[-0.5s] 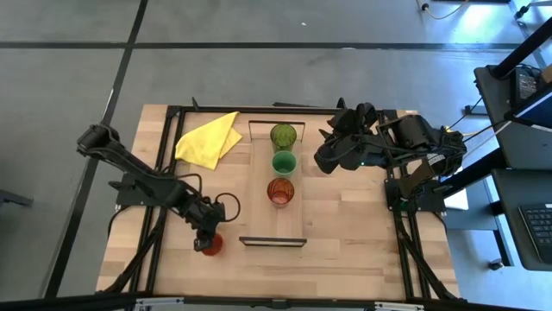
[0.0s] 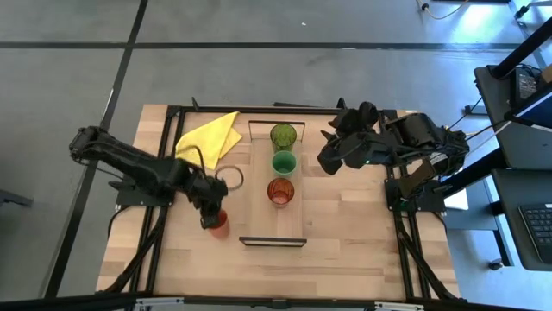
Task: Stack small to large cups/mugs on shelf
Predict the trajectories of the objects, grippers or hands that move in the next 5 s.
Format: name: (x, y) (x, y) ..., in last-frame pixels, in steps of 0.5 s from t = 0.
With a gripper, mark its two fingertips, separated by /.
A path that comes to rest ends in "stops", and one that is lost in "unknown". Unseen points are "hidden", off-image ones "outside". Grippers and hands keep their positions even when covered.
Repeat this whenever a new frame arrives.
small red cup: (218, 225) (240, 226) (262, 227) (277, 226) stops
robot's left gripper: (218, 215)/(218, 215) (242, 186)/(242, 186) (261, 207)/(261, 207) (268, 222)/(268, 222) (268, 219)/(268, 219) (270, 222)/(270, 222) (271, 223)/(272, 223) (271, 225)/(272, 225) (270, 223)/(270, 223) (270, 221)/(272, 222) (271, 216)/(274, 218)
robot's right gripper: (321, 132)/(328, 124) (333, 119)/(340, 112) (348, 118)/(354, 110) (376, 108)/(381, 100) (362, 122)/(368, 113) (373, 115)/(379, 108) stops

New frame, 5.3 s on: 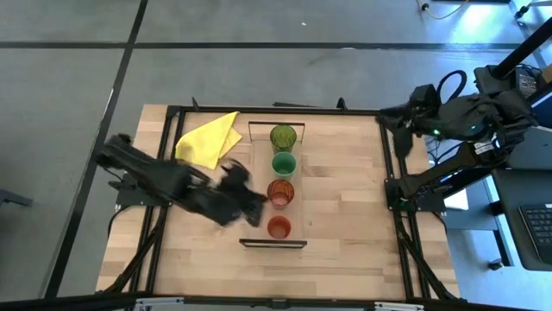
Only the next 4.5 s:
robot's left gripper: (267, 199)/(270, 200) (257, 184)/(259, 187) (232, 177)/(230, 180) (221, 167)/(221, 169) (223, 174)/(223, 176) stops
robot's right gripper: (375, 117)/(380, 109) (381, 176)/(376, 165) (415, 163)/(408, 154) (388, 164)/(385, 155) (356, 172)/(355, 165) (347, 183)/(347, 175) stops

